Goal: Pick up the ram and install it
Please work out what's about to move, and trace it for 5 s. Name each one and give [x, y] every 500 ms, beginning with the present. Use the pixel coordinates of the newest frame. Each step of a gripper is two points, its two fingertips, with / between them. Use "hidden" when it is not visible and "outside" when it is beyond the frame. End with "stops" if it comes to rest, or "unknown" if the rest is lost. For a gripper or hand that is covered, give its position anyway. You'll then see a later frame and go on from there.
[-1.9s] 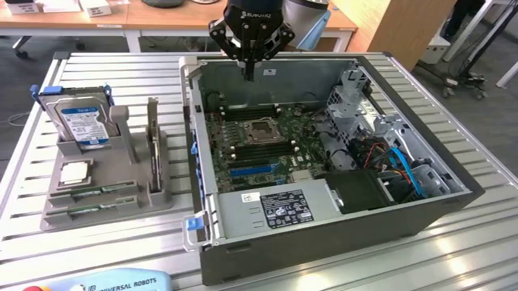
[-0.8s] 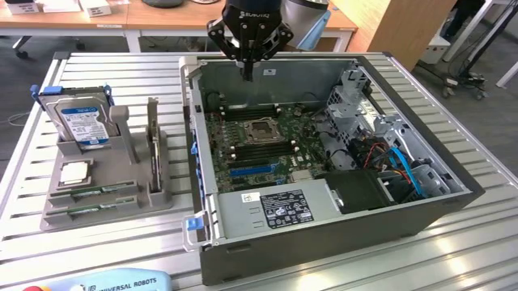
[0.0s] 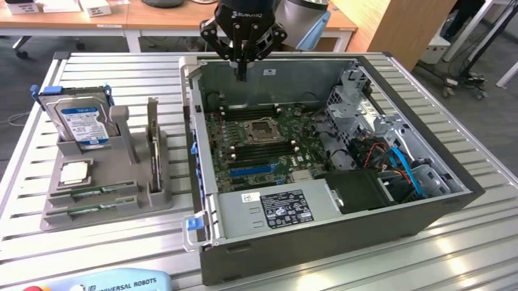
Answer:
gripper: [241, 78]/[241, 78] [237, 78]/[237, 78] [233, 78]/[233, 78] [230, 78]/[230, 78] [227, 78]/[226, 78] [223, 79]/[223, 79] [218, 79]/[218, 79] [213, 79]/[213, 79] [208, 80]/[208, 80] [203, 80]/[203, 80] [197, 80]/[197, 80]

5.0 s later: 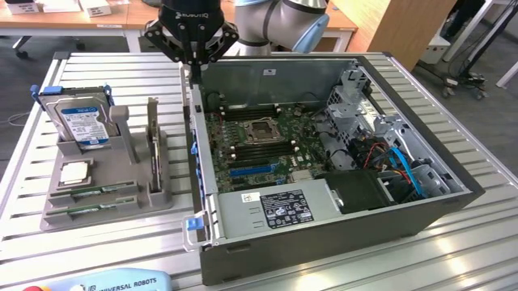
gripper: [197, 80]/[197, 80] [191, 81]/[191, 81] [185, 81]/[185, 81] [179, 82]/[179, 82] [172, 83]/[172, 83] [166, 83]/[166, 83] [159, 84]/[159, 84] [153, 84]/[153, 84] [146, 85]/[146, 85] [140, 85]/[140, 85] [133, 86]/[133, 86]

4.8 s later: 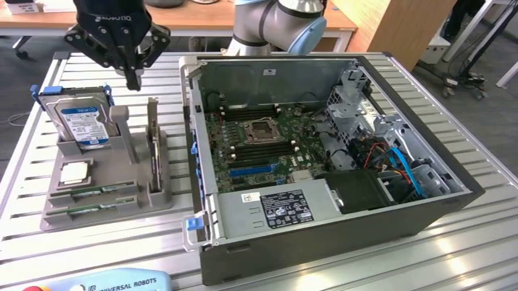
gripper: [136, 86]/[136, 86] [129, 86]/[129, 86] [122, 87]/[122, 87] [116, 88]/[115, 88] [109, 88]/[109, 88] [102, 89]/[102, 89] [95, 90]/[95, 90] [89, 91]/[89, 91] [82, 92]/[82, 92] [75, 93]/[75, 93] [69, 94]/[69, 94]

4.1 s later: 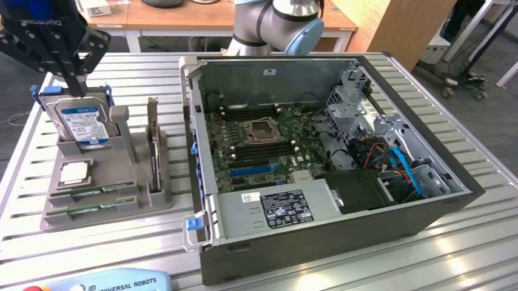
gripper: [81, 92]/[80, 92] [73, 93]/[73, 93] [69, 94]/[68, 94] [69, 94]/[68, 94] [68, 95]/[68, 95] [67, 98]/[67, 98] [66, 102]/[66, 102] [65, 105]/[65, 105] [65, 108]/[64, 108] stops

